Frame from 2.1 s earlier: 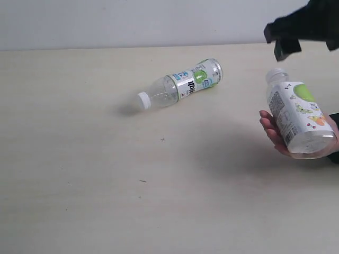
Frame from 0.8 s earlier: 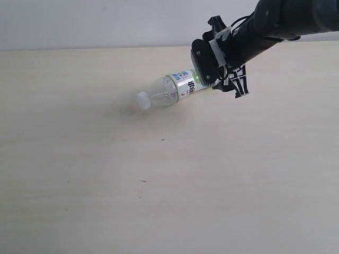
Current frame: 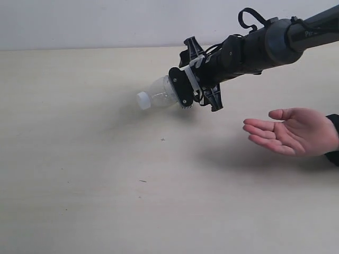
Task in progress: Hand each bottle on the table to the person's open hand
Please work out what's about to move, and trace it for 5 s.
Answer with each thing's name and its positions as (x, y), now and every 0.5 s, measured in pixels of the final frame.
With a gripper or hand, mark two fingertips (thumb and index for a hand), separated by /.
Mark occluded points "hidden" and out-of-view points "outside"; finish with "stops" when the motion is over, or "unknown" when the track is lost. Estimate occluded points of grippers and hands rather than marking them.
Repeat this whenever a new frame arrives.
clear bottle with lime label: (183, 85) (183, 85) (183, 86) (184, 86) (182, 70) (216, 57) (274, 52) (302, 65) (305, 124) (302, 128) (301, 126)
human hand on the left: (270, 114)/(244, 122) (277, 109)/(253, 115) (278, 111)/(254, 119) (278, 112)/(255, 120) (277, 113)/(255, 120) (275, 112)/(254, 118) (273, 110)/(251, 115) (274, 108)/(253, 114) (282, 114)/(262, 121) (285, 116)/(265, 123) (289, 113)/(265, 119)
robot's right gripper: (195, 97)/(183, 67) (194, 97)/(184, 66) (194, 97)/(184, 66) (194, 98)/(185, 68) (193, 95)/(186, 72) (181, 43)/(194, 17) (238, 40)/(267, 29) (280, 72)/(318, 64) (290, 137)/(328, 130) (281, 135)/(318, 129) (277, 134)/(326, 126)

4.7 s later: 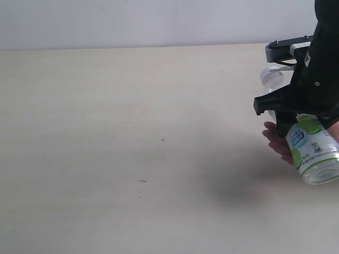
clear bottle with lime label: (302, 129) (301, 125) (314, 110) hidden hidden hidden hidden hidden hidden hidden hidden
human hand on the left: (285, 117)/(264, 124) (291, 111)/(266, 116) (311, 95)/(288, 99) outside outside outside outside outside outside outside outside
robot's right gripper: (281, 135)/(318, 129) (281, 127)/(332, 117) (271, 77)/(319, 68) (245, 11)/(249, 10) (289, 33)/(289, 33) outside outside outside stops

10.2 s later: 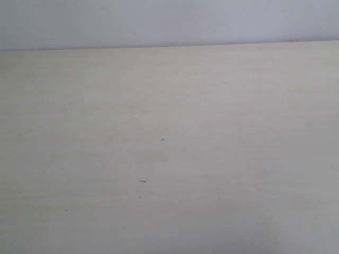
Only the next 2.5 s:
clear bottle with lime label: hidden hidden (317, 71) (278, 81) (264, 78) (263, 78)
clear bottle with fruit and butterfly label: hidden hidden (298, 108) (237, 120) (220, 121) (213, 121)
clear bottle with white barcode label: hidden hidden (303, 144) (251, 150) (236, 152) (222, 147)
black-capped bottle with red and white label: hidden hidden hidden (284, 164) (277, 162) (271, 147)
human hand on the left: outside outside outside (286, 69)/(249, 94) (271, 68)/(240, 90) (269, 68)/(241, 90)
human hand on the right: outside outside outside (305, 133)/(271, 172) (293, 134)/(262, 168) (295, 128)/(257, 161)

